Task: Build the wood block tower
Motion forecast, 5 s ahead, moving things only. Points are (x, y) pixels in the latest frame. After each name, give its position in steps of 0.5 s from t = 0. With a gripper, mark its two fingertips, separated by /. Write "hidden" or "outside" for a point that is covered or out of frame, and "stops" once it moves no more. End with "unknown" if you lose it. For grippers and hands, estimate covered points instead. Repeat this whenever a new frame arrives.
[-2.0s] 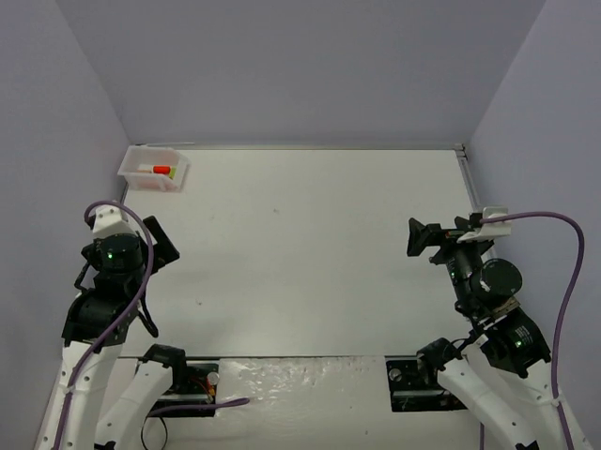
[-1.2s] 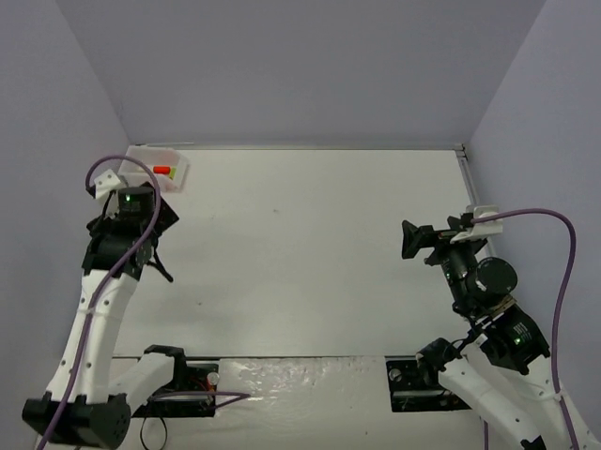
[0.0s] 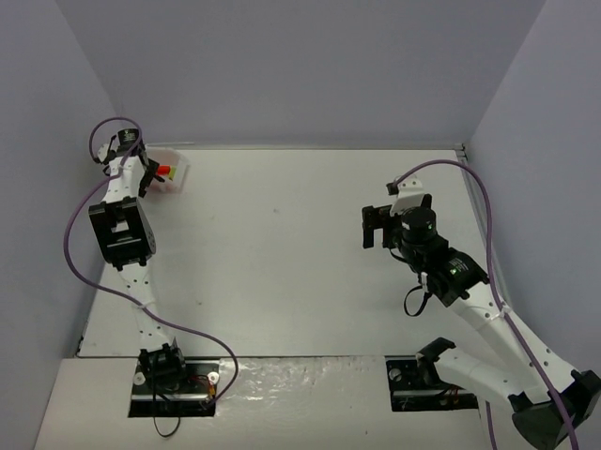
translucent plastic bin: (154, 170) (163, 188) (199, 210) (220, 236) (237, 240) (239, 239) (242, 239) (238, 239) (236, 239) (239, 236) (246, 226)
red cylinder block: (162, 170) (171, 190) (192, 210) hidden hidden hidden hidden hidden hidden hidden (265, 272)
red rectangular block: hidden (164, 198) (195, 225) (211, 252) hidden (272, 278) (274, 278) (266, 283) (263, 287) stops
green block: (172, 172) (174, 198) (201, 228) (211, 256) hidden hidden hidden hidden hidden hidden hidden
robot's left gripper: (144, 192)/(151, 178) (149, 193)/(149, 192) (189, 212)/(190, 212) (211, 225)/(212, 225) (238, 233)/(239, 234) (235, 233)/(235, 234) (238, 233)/(238, 234) (231, 235)/(231, 236) (230, 236)/(230, 236) (229, 236)/(230, 237) (243, 227)/(243, 228)
robot's right gripper: (364, 224)/(399, 217) (362, 226)/(398, 218) (361, 233)/(395, 222) (360, 240)/(393, 228) (362, 242)/(395, 232) (364, 244)/(397, 234) stops

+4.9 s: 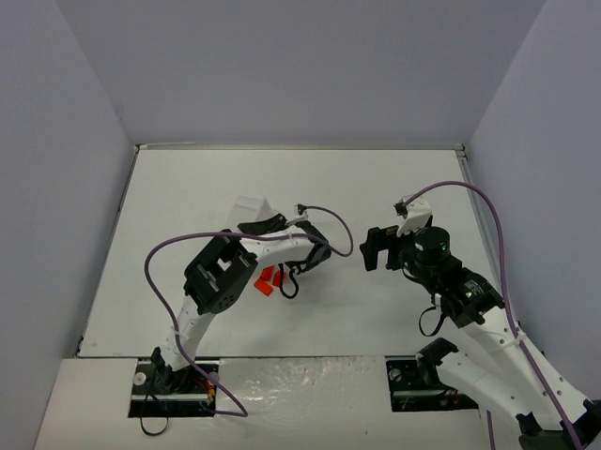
translucent plastic bin: (249, 225) (237, 228) (243, 229) (239, 224) (236, 219) (191, 186) (184, 181) (178, 175) (173, 170) stops
robot's left gripper: (242, 227)/(243, 228) (232, 229)/(232, 230) (238, 230)/(239, 231) (231, 231)/(232, 232) (230, 225)/(230, 226) (182, 187)/(183, 187) (174, 179)/(175, 179) (145, 181)/(146, 181) (151, 176)/(160, 174) (143, 162)/(172, 153) (226, 183)/(260, 188)
robot's right gripper: (361, 246)/(394, 237) (363, 245)/(396, 237) (363, 246)/(396, 237) (364, 245)/(397, 237) (364, 245)/(398, 237) (362, 243)/(396, 234) (360, 241)/(393, 232) (356, 242)/(389, 233) (347, 239)/(379, 231) (347, 231)/(380, 224) (360, 223)/(395, 222)

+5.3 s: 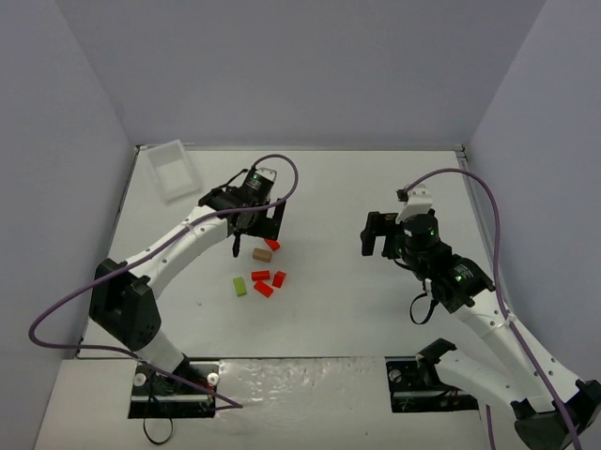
natural wood block: (262, 254) (262, 254) (262, 254) (262, 254) (266, 252) (284, 245) (302, 240) (298, 235) stops
robot's left gripper: (239, 224)/(271, 231) (251, 243)/(280, 251) (252, 247)/(278, 252) (255, 248)/(272, 251) (258, 250)/(272, 252) (287, 233)/(301, 233) (300, 233)/(313, 232) (293, 231)/(306, 231) (290, 230)/(303, 230) (283, 221)/(305, 220) (231, 231)/(255, 227)
robot's right gripper: (362, 234)/(396, 232) (357, 238)/(391, 236) (357, 241)/(390, 238) (356, 241)/(389, 239) (356, 241)/(389, 239) (357, 240)/(391, 238) (360, 238)/(394, 237) (360, 238)/(394, 237) (361, 240)/(394, 239) (361, 241)/(394, 239) (350, 241)/(381, 235)

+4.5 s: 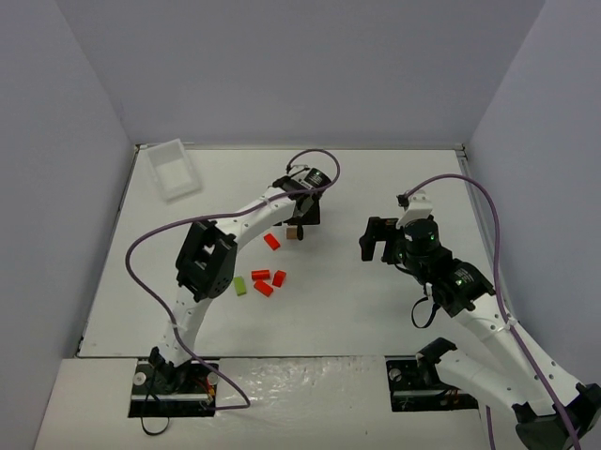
red rectangular block: (271, 242) (271, 242) (271, 242) hidden hidden hidden hidden (260, 216) stops
robot's left gripper: (284, 222)/(306, 221) (236, 227)/(259, 225) (200, 243)/(222, 236) (203, 252)/(224, 245) (203, 256)/(224, 249) (206, 258)/(227, 251) (224, 232)/(239, 227) (245, 210)/(255, 205) (256, 213)/(263, 210) (258, 210)/(263, 207) (260, 206)/(261, 206)
robot's right gripper: (361, 241)/(394, 239) (351, 242)/(383, 236) (293, 241)/(310, 232) (272, 249)/(282, 242) (271, 252)/(280, 247) (270, 248)/(274, 245) (265, 233)/(269, 230) (262, 227)/(266, 224) stops

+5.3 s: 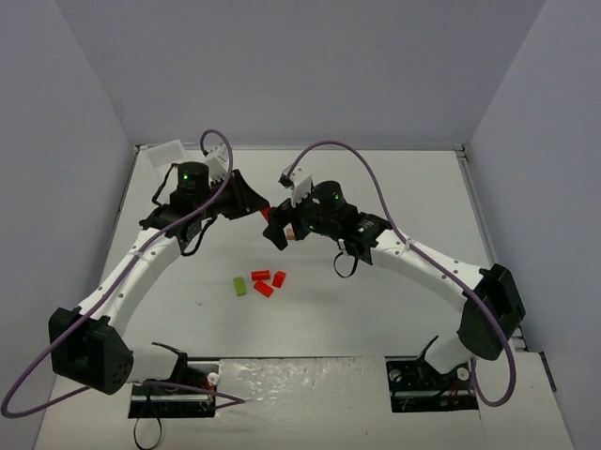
red rectangular block: (267, 213) (281, 221) hidden hidden hidden hidden hidden hidden hidden hidden (291, 211)
robot's left gripper: (267, 203)/(269, 202) (282, 209)/(284, 209) (293, 207)/(295, 207) (293, 215)/(295, 215) (291, 215)/(293, 215) (290, 216)/(292, 216) (290, 216)/(292, 216) (291, 218)/(294, 218) (289, 222)/(295, 221) (286, 218)/(293, 217) (281, 203)/(296, 198)
robot's right gripper: (264, 231)/(287, 212) (339, 217)/(373, 209) (368, 226)/(404, 222) (374, 229)/(410, 225) (374, 231)/(410, 226) stops

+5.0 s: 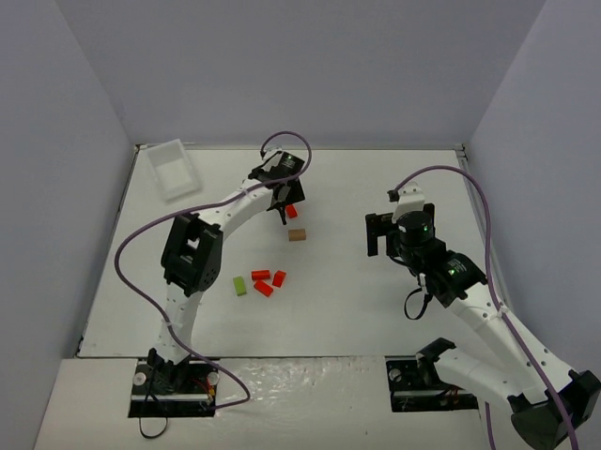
red rectangular block: (291, 211) (292, 212) (292, 212) hidden hidden (297, 205) (298, 206) (302, 203) (300, 207) (293, 216) hidden
robot's left gripper: (281, 203)/(297, 199) (284, 219)/(299, 215) (287, 216)/(295, 214) (278, 221)/(282, 221) (279, 208)/(284, 210) (296, 209)/(300, 212) (300, 209)/(304, 212) (301, 208)/(305, 211) (289, 208)/(310, 223) (210, 231)/(245, 232) (176, 273)/(211, 265)
robot's right gripper: (371, 234)/(407, 228) (368, 236)/(403, 229) (367, 236)/(402, 229) (357, 237)/(390, 228) (327, 203)/(354, 196) (303, 199)/(323, 197) (300, 202)/(312, 201) (303, 201)/(308, 201) (308, 200)/(309, 200) (294, 212)/(296, 211) (294, 220)/(296, 219)

